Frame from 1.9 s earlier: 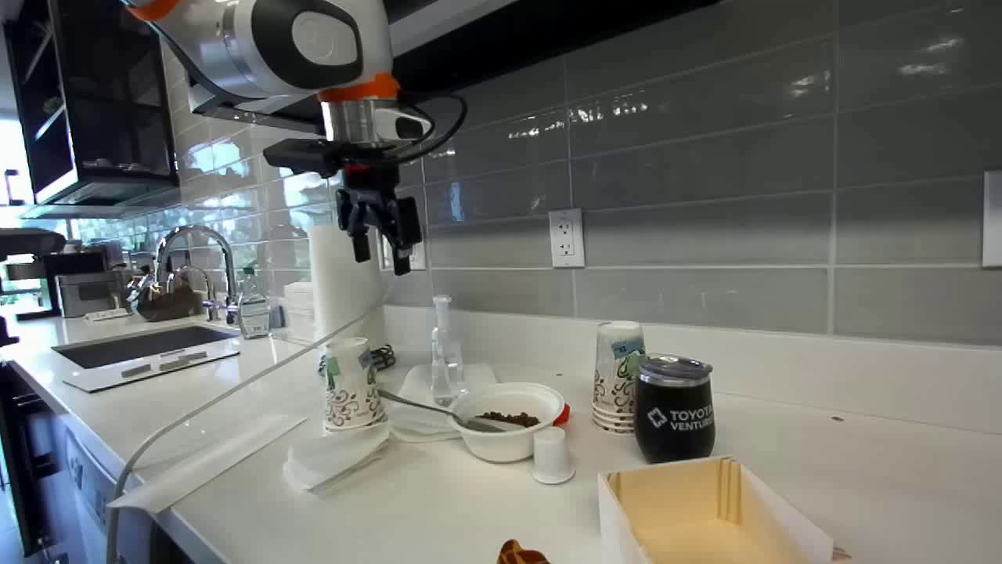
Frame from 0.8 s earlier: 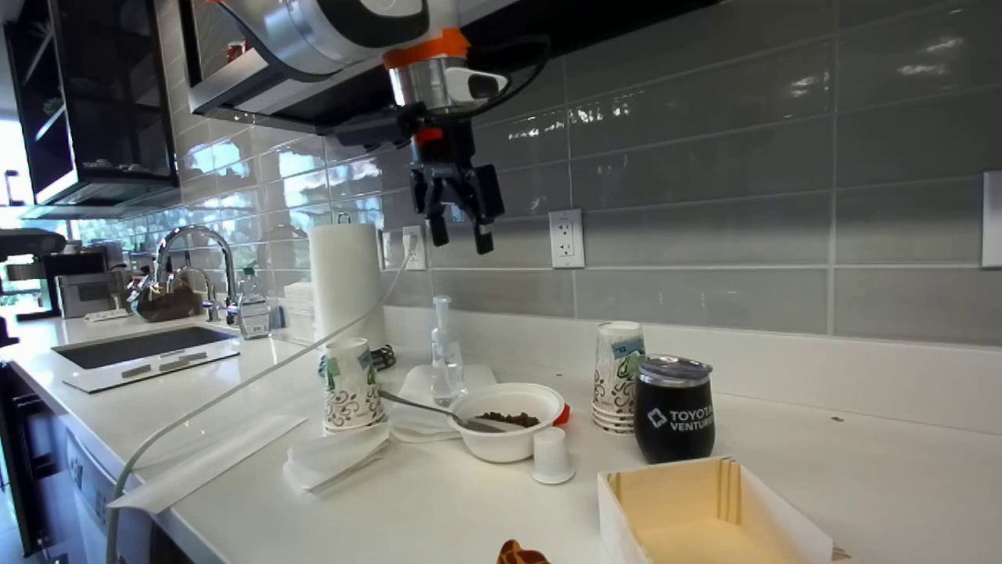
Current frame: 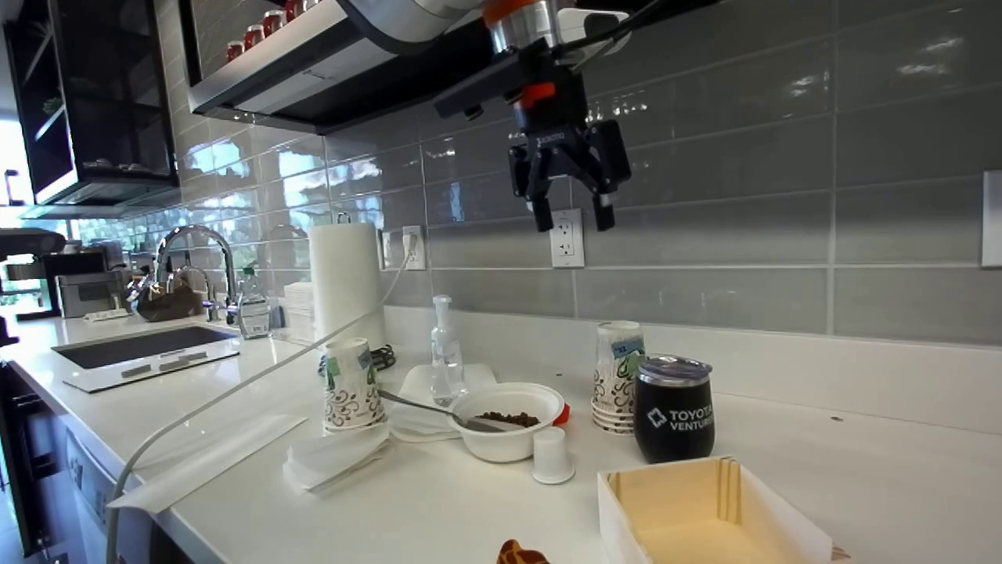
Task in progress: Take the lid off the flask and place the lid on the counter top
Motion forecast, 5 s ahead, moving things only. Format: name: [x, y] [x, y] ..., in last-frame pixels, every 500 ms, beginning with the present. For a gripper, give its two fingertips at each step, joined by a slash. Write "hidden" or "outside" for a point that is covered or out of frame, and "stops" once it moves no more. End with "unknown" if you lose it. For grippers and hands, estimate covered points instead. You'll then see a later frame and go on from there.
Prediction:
gripper: [608, 230]/[550, 232] [657, 290]/[589, 283] [675, 321]/[608, 306] [696, 338]/[628, 322] [712, 358]/[644, 340] [722, 368]/[653, 350] stops

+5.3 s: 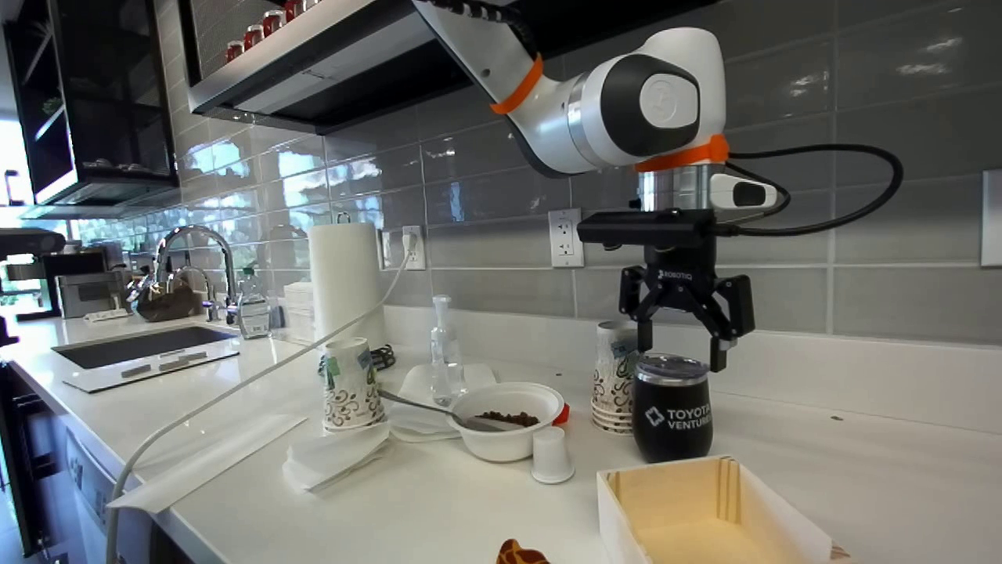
clear plastic lid: [672, 367] [670, 366] [669, 365] [668, 366] [667, 367] [669, 365] [670, 363] [670, 360] [669, 355] [669, 350] [669, 345]

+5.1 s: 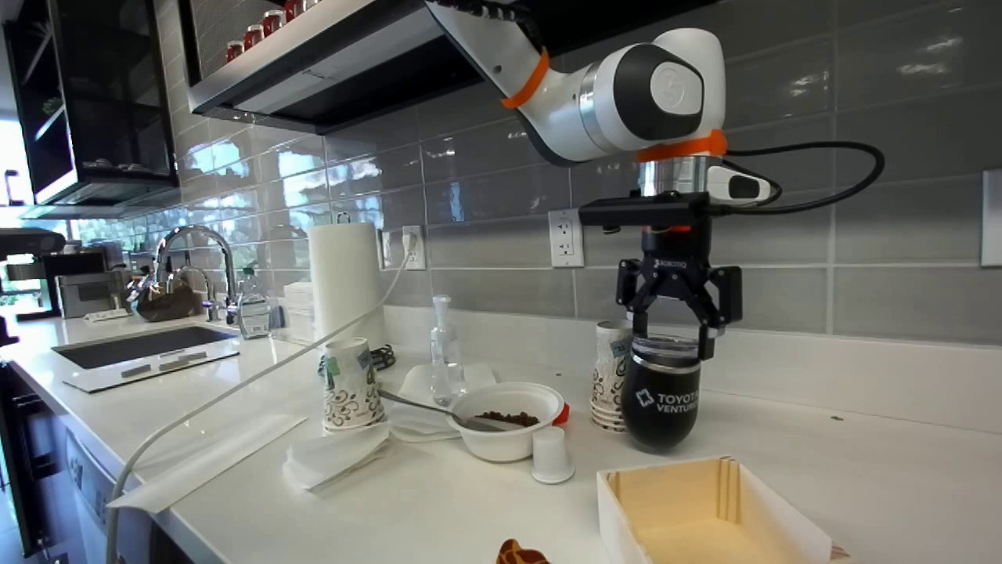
clear plastic lid: [669, 345] [669, 348] [675, 349] [680, 344] [681, 337] [672, 341] [678, 340] [680, 340] [686, 340] [707, 335] [745, 334]
black Toyota Ventures flask: [661, 396] [664, 404] [672, 409] stops
gripper: [705, 359]/[644, 345] [707, 360]/[647, 348] [714, 360]/[654, 354] [721, 352]/[662, 355] [722, 339]/[669, 352] [710, 340]/[662, 354] [717, 340]/[671, 348] [714, 348]/[670, 349] [715, 349]/[674, 344] [740, 346]/[699, 335] [779, 352]/[737, 333]

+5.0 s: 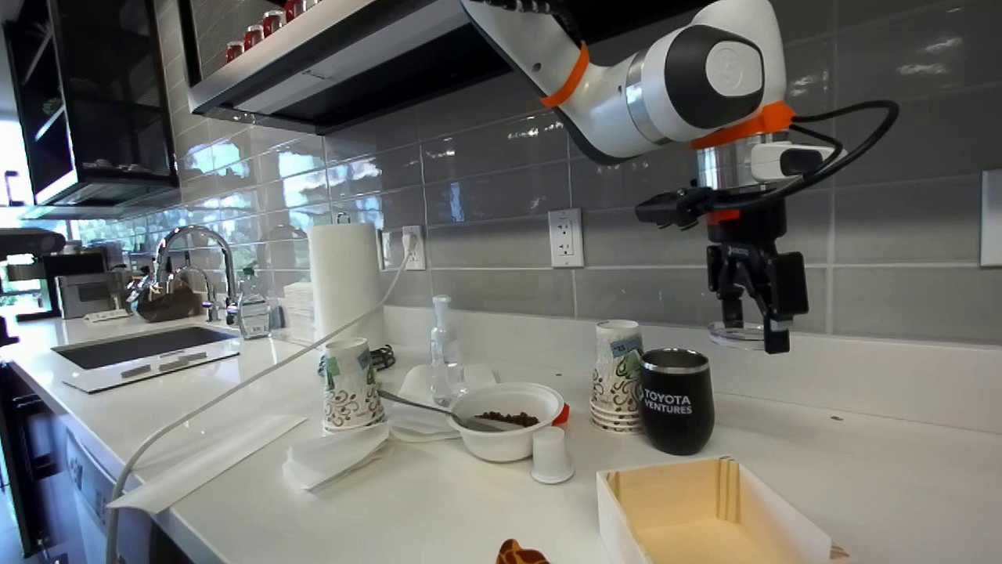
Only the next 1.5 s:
clear plastic lid: [745, 334] [764, 370] [786, 425] [802, 462]
gripper: [779, 352]/[737, 333] [798, 391]/[755, 364] [819, 454]/[776, 416] [839, 490]/[794, 446]

